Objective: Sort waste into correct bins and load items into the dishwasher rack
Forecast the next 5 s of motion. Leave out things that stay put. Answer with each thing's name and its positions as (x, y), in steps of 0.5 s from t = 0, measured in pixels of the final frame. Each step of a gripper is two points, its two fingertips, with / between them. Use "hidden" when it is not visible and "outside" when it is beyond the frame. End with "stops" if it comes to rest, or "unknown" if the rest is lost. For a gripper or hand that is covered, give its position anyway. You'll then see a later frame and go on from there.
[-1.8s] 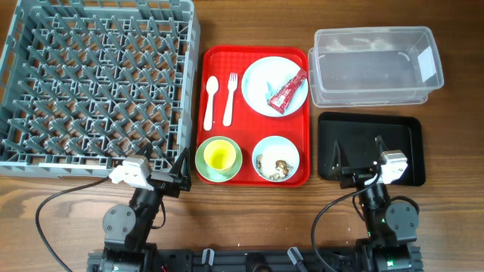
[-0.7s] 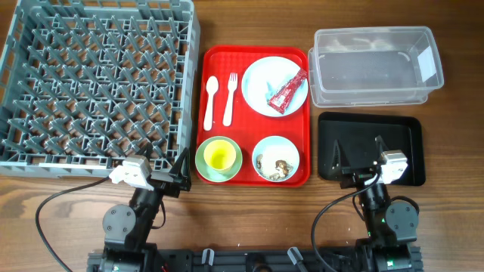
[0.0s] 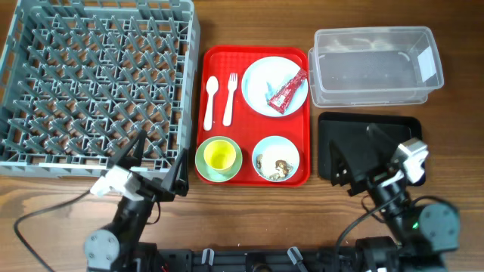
red wrapper: (287, 91) (287, 91) (287, 91) (287, 92) (296, 89) (339, 63) (337, 68) (337, 68) (337, 68) hidden (337, 68)
crumpled white napkin: (275, 90) (275, 90) (272, 90) (261, 91) (261, 91) (261, 91) hidden (266, 83) (321, 81) hidden (344, 94)
robot's left gripper: (144, 131)/(183, 147) (148, 95)/(188, 96) (171, 90)/(206, 90) (173, 100)/(207, 97) stops
robot's right gripper: (332, 139)/(369, 125) (323, 78)/(361, 80) (277, 83)/(309, 84) (276, 85)/(295, 90) (284, 80)/(284, 80) (336, 61)/(360, 63) (246, 80)/(269, 74) (265, 94)/(266, 94) (351, 53)/(365, 57) (312, 79)/(330, 79) (258, 149)/(269, 149)

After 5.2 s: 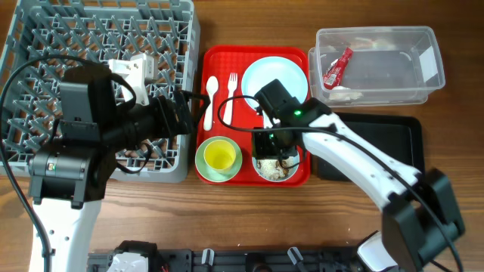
light blue bowl: (275, 159) (284, 155) (293, 151) (314, 144) (335, 137) (344, 132) (334, 134) (317, 140) (300, 146) (282, 137) (282, 137)
rice and food scraps: (275, 166) (284, 162) (293, 158) (317, 156) (341, 155) (349, 155) stops
robot's left gripper: (173, 104)/(207, 100) (173, 104)/(207, 100) (173, 104)/(207, 100) (173, 104)/(207, 100) (173, 104)/(207, 100) (173, 104)/(207, 100) (173, 104)/(207, 100) (173, 104)/(207, 100) (173, 104)/(207, 100) (173, 104)/(207, 100) (212, 145)/(250, 152)
robot's right gripper: (253, 153)/(264, 153) (257, 163)/(260, 163) (272, 147)/(273, 147) (332, 125)/(332, 125) (346, 131)/(346, 131) (347, 126)/(347, 126) (350, 119)/(350, 119) (343, 121)/(343, 121) (284, 145)/(284, 145) (263, 138)/(289, 134) (338, 91)/(370, 101)

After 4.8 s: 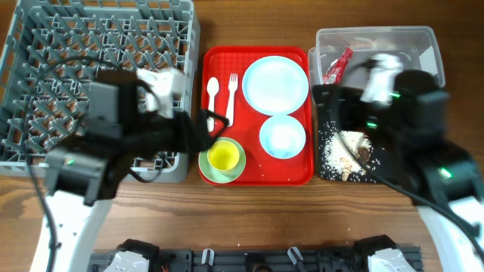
yellow cup: (223, 156) (223, 156) (241, 128) (259, 100) (263, 88) (248, 99) (232, 111) (228, 116) (231, 117) (200, 118) (169, 119)
robot's left gripper: (193, 123)/(227, 123) (196, 145)/(225, 144) (101, 144)/(143, 122) (112, 145)/(152, 123) (200, 95)/(213, 97) (228, 121)/(223, 127) (229, 122)/(223, 129) (228, 122)/(224, 127) (228, 121)/(224, 127) (227, 116)/(227, 120) (151, 131)/(174, 123)
robot's right gripper: (316, 87)/(351, 93) (309, 117)/(329, 119) (236, 146)/(247, 144) (244, 150)/(244, 149) (293, 89)/(294, 89) (246, 109)/(246, 109) (239, 107)/(239, 107) (246, 102)/(246, 102) (247, 106)/(247, 106) (263, 104)/(262, 87) (287, 109)/(305, 114)

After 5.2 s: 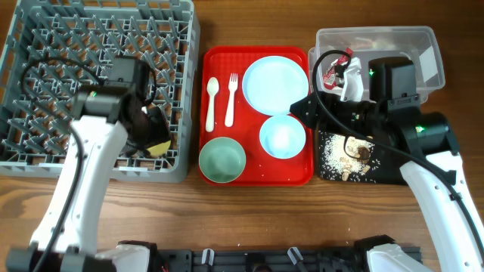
robot's left gripper: (141, 145)/(163, 137) (136, 154)/(171, 140) (107, 112)/(154, 100) (105, 114)/(153, 103) (105, 114)/(153, 103) (105, 114)/(153, 103) (105, 114)/(153, 103) (105, 114)/(153, 103) (105, 114)/(153, 103) (137, 103)/(181, 97) (233, 127)/(252, 126)
robot's right gripper: (292, 108)/(313, 113) (294, 110)/(315, 115) (305, 111)/(325, 110) (257, 148)/(270, 147) (263, 143)/(280, 141) (274, 133)/(315, 121) (342, 121)/(392, 109) (332, 143)/(374, 132) (327, 144)/(369, 134) stops

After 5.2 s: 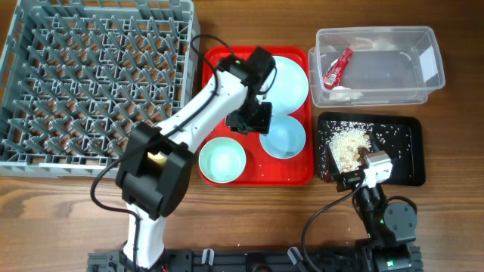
light blue bowl: (282, 137) (264, 120) (233, 91) hidden hidden (141, 61) (140, 61) (139, 62) (138, 60) (139, 61) (144, 62)
robot's left gripper: (248, 132)/(265, 133) (258, 136)/(264, 137) (205, 90)/(205, 90) (122, 49)/(122, 49) (121, 53)/(123, 53) (126, 57)/(141, 57) (108, 77)/(129, 63) (121, 76)/(121, 76) (127, 66)/(127, 66) (131, 62)/(131, 62) (129, 63)/(129, 63)

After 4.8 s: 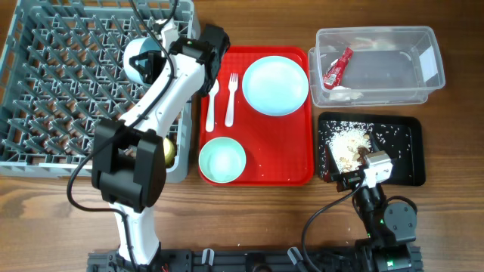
light blue bowl: (141, 60) (147, 64) (156, 66) (140, 66) (144, 69) (156, 79) (166, 88) (166, 88) (166, 88) hidden (166, 88)
green bowl: (222, 160) (222, 160) (222, 160) (222, 160) (222, 160) (222, 160) (222, 160) (228, 157) (238, 140) (172, 106) (113, 82)
robot's left gripper: (131, 62)/(131, 62) (134, 65)/(136, 66) (148, 63)/(148, 63) (132, 63)/(132, 63) (136, 72)/(141, 74) (174, 90)/(194, 95) (206, 130)/(230, 131) (201, 164)/(215, 163) (229, 149)/(229, 149) (157, 102)/(157, 102) (86, 84)/(86, 84)

